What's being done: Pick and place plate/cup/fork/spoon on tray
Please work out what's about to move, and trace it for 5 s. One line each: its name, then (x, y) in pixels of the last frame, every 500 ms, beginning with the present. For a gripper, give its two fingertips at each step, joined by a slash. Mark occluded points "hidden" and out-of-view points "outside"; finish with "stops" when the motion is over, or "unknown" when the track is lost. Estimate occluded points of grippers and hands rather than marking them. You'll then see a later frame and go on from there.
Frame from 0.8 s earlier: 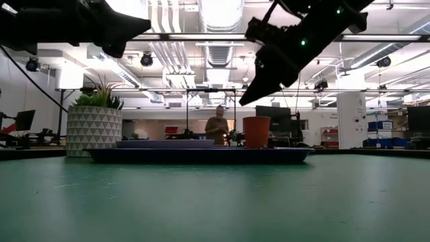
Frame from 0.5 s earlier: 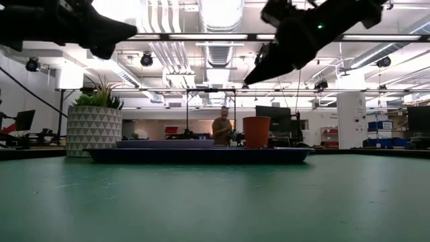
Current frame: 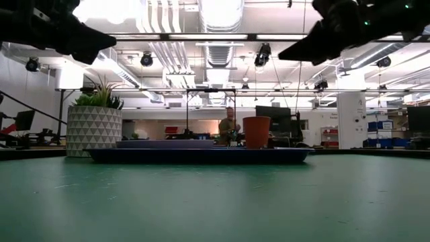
robot's left gripper: (116, 44)/(116, 44) (112, 55)/(112, 55) (112, 55)/(112, 55) (113, 60)/(113, 60) (114, 72)/(114, 72) (117, 79)/(117, 79) (117, 87)/(117, 87) (116, 102)/(116, 102) (114, 118)/(114, 118) (109, 135)/(109, 135) (104, 148)/(104, 148)
robot's right gripper: (278, 53)/(278, 53) (308, 53)/(308, 53) (319, 43)/(319, 43) (334, 14)/(334, 14) (336, 25)/(336, 25) (341, 46)/(341, 46) (337, 63)/(336, 63) stops

